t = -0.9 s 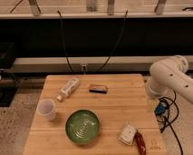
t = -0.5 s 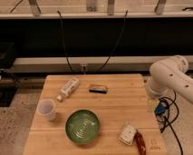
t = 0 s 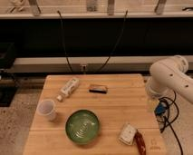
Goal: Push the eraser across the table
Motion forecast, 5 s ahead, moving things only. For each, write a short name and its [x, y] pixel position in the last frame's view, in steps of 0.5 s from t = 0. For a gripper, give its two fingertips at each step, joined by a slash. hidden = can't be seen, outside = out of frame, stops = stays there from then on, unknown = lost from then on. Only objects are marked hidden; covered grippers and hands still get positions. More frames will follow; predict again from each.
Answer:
robot's right gripper: [149, 112]/[143, 91] [149, 112]/[143, 91] [143, 107]/[137, 86] [139, 104]/[132, 84] [133, 101]/[126, 82] [127, 99]/[121, 81] [124, 99]/[118, 81] [123, 99]/[117, 82] [121, 99]/[116, 82] [119, 98]/[115, 84] [118, 96]/[115, 87]

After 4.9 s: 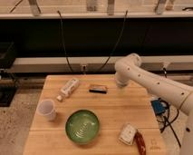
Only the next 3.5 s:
black and tan eraser: [98, 89] [98, 89] [98, 89] [98, 89] [98, 89] [97, 89] [92, 89] [90, 89]
robot's right gripper: [118, 97]/[115, 86] [116, 92]/[116, 90] [117, 90]/[117, 89] [117, 91]/[117, 90] [114, 92]/[114, 91] [109, 93]/[109, 92] [102, 92]/[101, 91] [96, 92]/[95, 91]

